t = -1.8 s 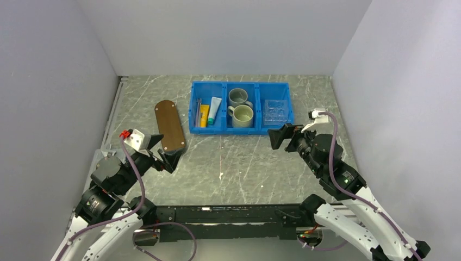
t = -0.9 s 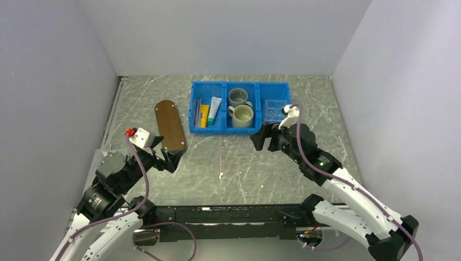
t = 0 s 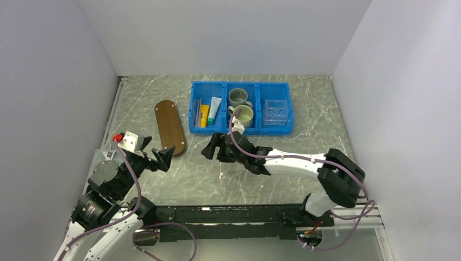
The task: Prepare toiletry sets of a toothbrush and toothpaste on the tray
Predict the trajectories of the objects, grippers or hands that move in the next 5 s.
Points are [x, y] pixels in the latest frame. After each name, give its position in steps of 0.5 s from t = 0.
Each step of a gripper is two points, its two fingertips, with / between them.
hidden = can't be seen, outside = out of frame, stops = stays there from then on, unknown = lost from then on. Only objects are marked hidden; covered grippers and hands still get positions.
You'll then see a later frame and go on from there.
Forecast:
brown oval wooden tray: [170, 128] [170, 128] [170, 128] [170, 128] [170, 128] [169, 127] [173, 127] [178, 134] [181, 153] [199, 160] [213, 165]
robot's left gripper: [152, 137]/[174, 145] [151, 137]/[173, 145] [152, 136]/[174, 146] [152, 136]/[174, 146] [152, 135]/[174, 145] [152, 135]/[174, 145] [153, 135]/[174, 145] [152, 135]/[174, 144] [153, 135]/[175, 144] [163, 136]/[183, 147] [178, 144]/[194, 153]
robot's right gripper: [202, 152]/[217, 154] [188, 153]/[200, 157] [180, 150]/[190, 155] [176, 149]/[184, 154] [175, 149]/[181, 153] [176, 149]/[179, 151] [180, 150]/[181, 150] [190, 155]/[191, 156] [202, 169]/[203, 169] [224, 175]/[225, 175] [241, 178]/[242, 178]

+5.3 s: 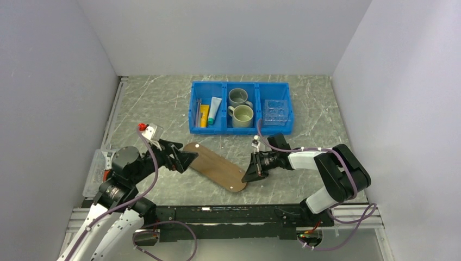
brown oval wooden tray: [215, 167] [216, 168] [218, 168] [217, 168] [217, 168] [215, 168] [215, 169] [216, 170] [221, 171] [227, 173] [230, 174]
robot's left gripper: [182, 144]/[197, 153] [183, 145]/[199, 151] [180, 145]/[198, 146] [179, 146]/[197, 145] [183, 143]/[199, 141] [188, 141]/[202, 140] [190, 144]/[203, 143] [188, 149]/[201, 148] [189, 156]/[201, 156] [194, 163]/[206, 163] [195, 163]/[208, 163]
robot's right gripper: [242, 181]/[243, 181] [244, 181]/[249, 182] [249, 174]/[256, 175] [249, 185]/[257, 186] [242, 188]/[250, 190] [238, 186]/[245, 188] [238, 185]/[245, 187] [240, 182]/[248, 184] [249, 173]/[257, 176] [257, 173]/[265, 177] [262, 172]/[271, 176]

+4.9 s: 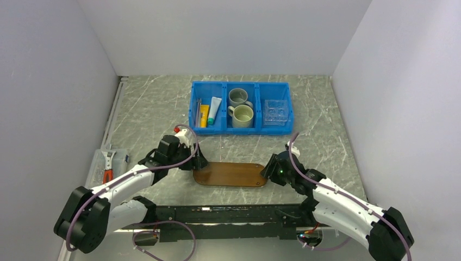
robot's left gripper: [196, 163]/[208, 163] [187, 162]/[203, 162] [190, 172]/[205, 172] [193, 173]/[207, 173] [194, 171]/[208, 171] [196, 168]/[209, 168] [194, 168]/[209, 168] [189, 165]/[205, 165] [177, 141]/[197, 145] [163, 136]/[184, 143] [159, 143]/[180, 150]
robot's right gripper: [261, 172]/[270, 176] [263, 168]/[273, 171] [258, 171]/[267, 174] [257, 171]/[267, 174] [257, 168]/[267, 171] [259, 168]/[269, 171] [258, 165]/[269, 169] [260, 152]/[275, 156] [262, 128]/[283, 132] [269, 114]/[290, 116] [272, 100]/[286, 101]

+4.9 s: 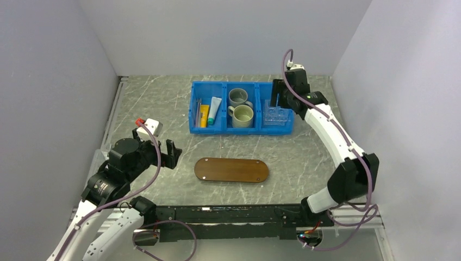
clear plastic toothbrush holder: [275, 112] [275, 112] [275, 112] [275, 112] [275, 112] [274, 110] [273, 102] [267, 106] [256, 130] [244, 154] [239, 160]
robot's right gripper: [273, 101]/[289, 103] [269, 107]/[281, 107] [270, 109]/[281, 110] [274, 110]/[282, 112] [275, 111]/[278, 112] [276, 109]/[277, 109] [282, 97]/[283, 97] [273, 105]/[275, 105] [262, 128]/[263, 128] [247, 152]/[248, 152] [234, 162]/[236, 162]

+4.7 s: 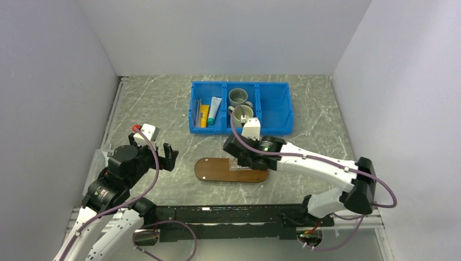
clear plastic toothbrush holder: [242, 158] [238, 161] [234, 164] [231, 166] stops
robot's right gripper: [244, 157]/[245, 157] [234, 162]/[236, 162] [231, 164]/[233, 164] [232, 165]/[233, 165] [232, 165]/[233, 165] [232, 165]/[233, 165] [232, 166]/[234, 167] [232, 167]/[234, 167] [231, 167]/[236, 167] [230, 164]/[236, 164] [235, 143]/[241, 143]

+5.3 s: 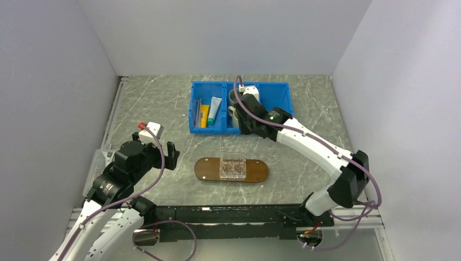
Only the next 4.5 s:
light green mug: [242, 116] [242, 116] [242, 116] [242, 116] [242, 116] [242, 116] [242, 115] [243, 111] [240, 111] [225, 122]
robot's right gripper: [243, 127]/[248, 126] [239, 120]/[246, 117] [235, 118]/[243, 113] [233, 122]/[239, 117] [233, 122]/[237, 119] [235, 122]/[236, 121] [235, 122]/[236, 121] [236, 115]/[237, 114] [235, 108]/[236, 107] [216, 122]/[217, 121]

